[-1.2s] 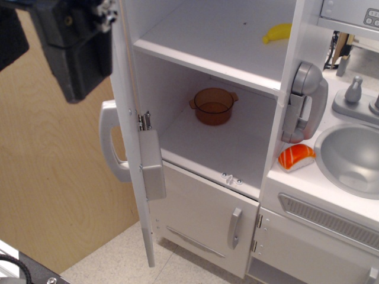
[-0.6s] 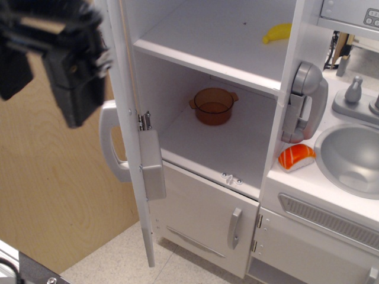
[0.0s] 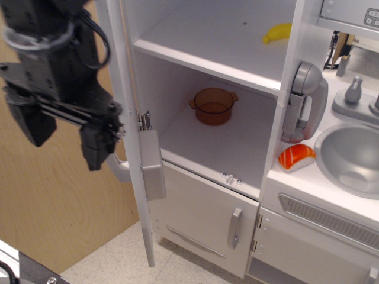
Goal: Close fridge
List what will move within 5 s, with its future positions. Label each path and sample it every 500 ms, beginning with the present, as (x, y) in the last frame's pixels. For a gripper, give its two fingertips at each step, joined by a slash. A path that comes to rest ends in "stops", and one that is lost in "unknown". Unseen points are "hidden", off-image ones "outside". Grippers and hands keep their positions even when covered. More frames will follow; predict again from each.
white upper fridge door: (128, 120) (128, 120) (128, 120) (128, 120) (128, 120) (128, 120) (151, 116) (175, 108) (193, 100) (203, 94) (207, 91)
black robot gripper: (38, 146)/(94, 170) (41, 146)/(97, 170) (41, 146)/(97, 170) (21, 137)/(72, 156) (12, 117)/(61, 130) (24, 96)/(70, 105) (75, 85)/(120, 96) (106, 70)/(151, 79) (123, 55)/(168, 62) (133, 46)/(177, 52) (138, 42)/(182, 47)

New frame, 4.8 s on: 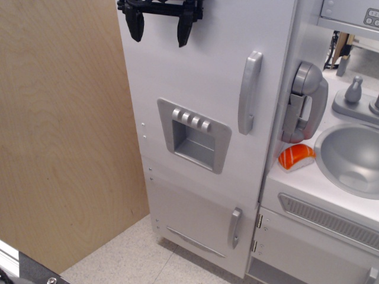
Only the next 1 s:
black robot gripper: (137, 41)/(181, 46) (139, 42)/(183, 47) (120, 71)/(165, 81)

